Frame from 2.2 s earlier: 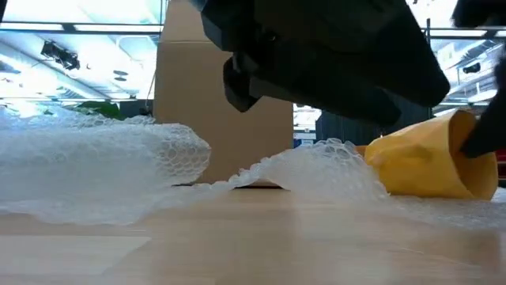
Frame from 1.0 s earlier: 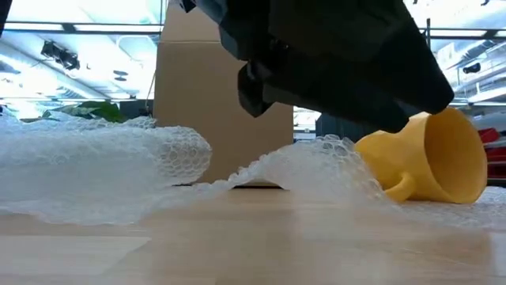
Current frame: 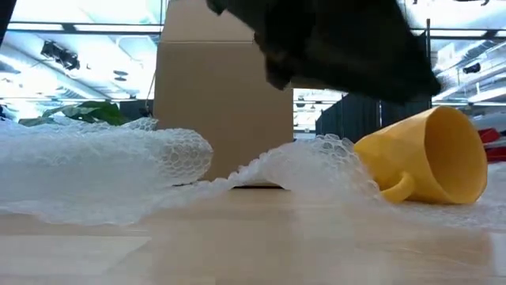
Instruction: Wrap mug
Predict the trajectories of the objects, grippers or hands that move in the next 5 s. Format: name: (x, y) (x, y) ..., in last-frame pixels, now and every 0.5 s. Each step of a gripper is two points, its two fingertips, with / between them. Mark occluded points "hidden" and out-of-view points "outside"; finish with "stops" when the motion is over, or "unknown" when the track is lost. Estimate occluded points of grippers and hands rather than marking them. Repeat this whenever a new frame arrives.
yellow mug: (423, 157) (423, 157) (413, 157) (388, 158) (364, 158) (363, 160) (362, 161) (360, 161) (346, 156) (369, 147) (378, 150)
bubble wrap sheet: (316, 184) (316, 185) (314, 183) (307, 178) (300, 173) (300, 178) (300, 180) (300, 198) (297, 202) stops
left gripper: (436, 91)/(406, 101) (420, 147)/(391, 147) (404, 174)/(376, 168) (389, 157)/(364, 153) (374, 141)/(352, 138) (374, 122)/(353, 118) (327, 120)/(319, 116) (277, 170)/(269, 165) (256, 205)/(250, 200) (260, 212)/(254, 207) (267, 213)/(260, 207)
right gripper: outside outside outside outside outside outside (488, 111)/(498, 116) (382, 135)/(395, 139) (339, 146)/(353, 148) (358, 134)/(370, 137) (363, 133)/(376, 138)

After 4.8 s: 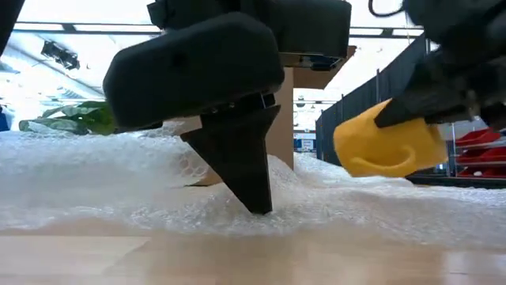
yellow mug: (389, 140) (368, 160) (368, 162) (360, 160) (348, 154) (341, 153) (338, 157) stops
bubble wrap sheet: (296, 203) (296, 201) (296, 200) (292, 190) (286, 188) stops
left gripper: (265, 213)/(259, 207) (272, 190)/(265, 186) (290, 80)/(284, 77) (270, 109)/(264, 106) (222, 187)/(223, 183) (209, 204)/(215, 200) (221, 202)/(226, 198) (232, 200)/(236, 196) (232, 181)/(236, 177) (248, 144)/(248, 140) (271, 127)/(267, 123)
right gripper: (376, 123)/(387, 127) (351, 142)/(365, 147) (355, 135)/(369, 142) (346, 133)/(360, 138) (337, 125)/(350, 130) (334, 122)/(347, 127) (330, 127)/(344, 132) (326, 132)/(340, 137) (340, 125)/(353, 135) (409, 111)/(419, 121) (470, 119)/(479, 122)

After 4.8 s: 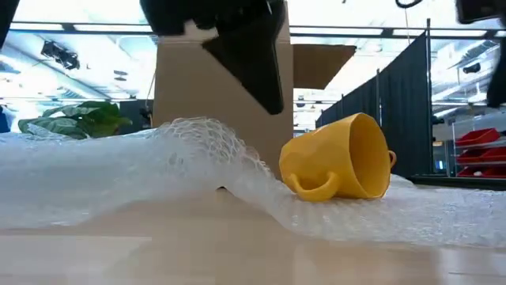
yellow mug: (335, 159) (335, 159) (329, 162) (321, 156) (359, 136) (411, 151) (379, 139) (368, 146) (365, 156) stops
bubble wrap sheet: (285, 190) (285, 190) (281, 199) (279, 199) (271, 207) (266, 210) (272, 209) stops
left gripper: (277, 113)/(273, 109) (263, 149)/(259, 145) (219, 203)/(224, 199) (223, 205)/(228, 201) (193, 199)/(198, 195) (201, 189)/(206, 186) (300, 118)/(303, 114) (359, 81)/(363, 77) (397, 59)/(401, 54) (401, 56)/(406, 51) (385, 75)/(390, 70)
right gripper: (489, 104)/(498, 105) (443, 141)/(450, 147) (324, 128)/(337, 140) (315, 127)/(330, 133) (373, 103)/(384, 106) (434, 115)/(444, 121) (406, 106)/(417, 113) (399, 101)/(408, 115) (409, 96)/(412, 121) (452, 85)/(433, 123) outside

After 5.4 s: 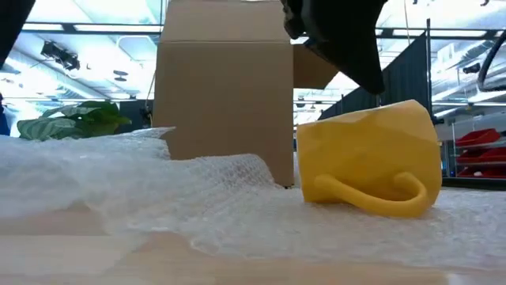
left gripper: (378, 94)/(382, 90) (377, 96)/(382, 92) (376, 97)/(380, 93) (379, 95)/(384, 91) (381, 55)/(386, 51) (423, 9)/(410, 8) (487, 6)/(466, 9) (504, 41)/(489, 49) (504, 81)/(490, 88) (504, 86)/(496, 90) (504, 91)/(502, 92)
right gripper: outside outside outside outside outside (434, 134)/(430, 127) (450, 104)/(445, 100) (462, 107)/(455, 103) outside outside outside

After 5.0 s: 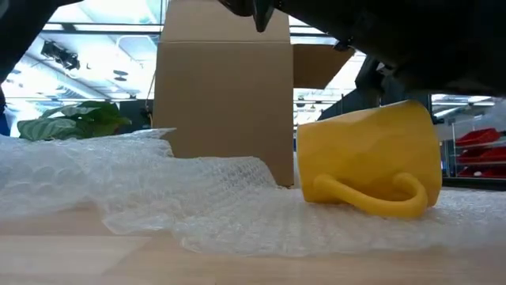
bubble wrap sheet: (270, 203) (289, 188) (287, 188) (283, 186) (279, 184) (275, 182) (271, 181) (273, 182) (275, 183) (272, 185) (270, 187)
left gripper: (504, 91)/(502, 92) (440, 75)/(433, 73) (392, 78)/(386, 76) (375, 80)/(368, 78) outside outside outside outside outside (418, 64)/(396, 63) (391, 85)/(371, 88)
right gripper: outside outside (448, 170)/(440, 146) (439, 160)/(427, 140) (435, 156)/(424, 137) (430, 152)/(421, 135) (427, 147)/(419, 131) (430, 149)/(422, 134) (433, 152)/(424, 136) (427, 140)/(419, 124) (430, 140)/(421, 124)

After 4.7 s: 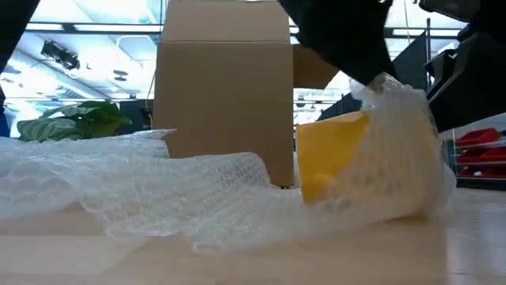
left gripper: (395, 85)/(370, 85) (387, 85)/(372, 89) (379, 57)/(366, 68) (381, 38)/(367, 52) (390, 53)/(374, 65) (382, 89)/(368, 98) (374, 97)/(361, 105) (373, 97)/(360, 106) (373, 97)/(361, 106) (375, 96)/(363, 105) (376, 95)/(364, 104)
right gripper: (423, 136)/(415, 120) (434, 143)/(425, 127) (439, 140)/(429, 124) (442, 140)/(433, 124) (442, 142)/(432, 125) (439, 131)/(432, 119) outside (479, 179)/(474, 165) (473, 182)/(466, 167) (466, 186)/(457, 171) (460, 166)/(450, 153)

